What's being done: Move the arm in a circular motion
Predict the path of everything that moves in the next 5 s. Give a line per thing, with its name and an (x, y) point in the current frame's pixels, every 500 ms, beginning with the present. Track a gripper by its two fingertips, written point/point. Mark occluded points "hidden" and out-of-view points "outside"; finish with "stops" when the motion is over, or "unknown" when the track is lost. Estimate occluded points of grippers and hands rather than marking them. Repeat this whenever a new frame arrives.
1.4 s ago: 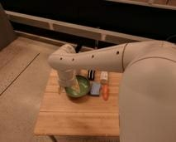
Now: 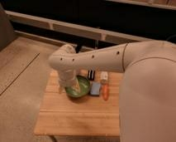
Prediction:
robot's right gripper: (61, 94)/(78, 92) (86, 72)/(103, 71) (91, 67)/(109, 67) (104, 66)/(120, 66) (101, 62)/(116, 61) (82, 68)/(95, 64) (82, 73)/(97, 69) (106, 71)/(122, 71) (111, 61)/(126, 61) (92, 61)/(106, 59) (80, 70)/(95, 67)

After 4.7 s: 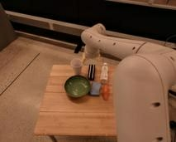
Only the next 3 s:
robot's right gripper: (83, 64)/(97, 62) (84, 73)/(99, 70) (109, 73)/(126, 72) (110, 62)/(125, 61) (88, 63)/(101, 60) (77, 69)/(91, 64) (96, 70)/(112, 68)

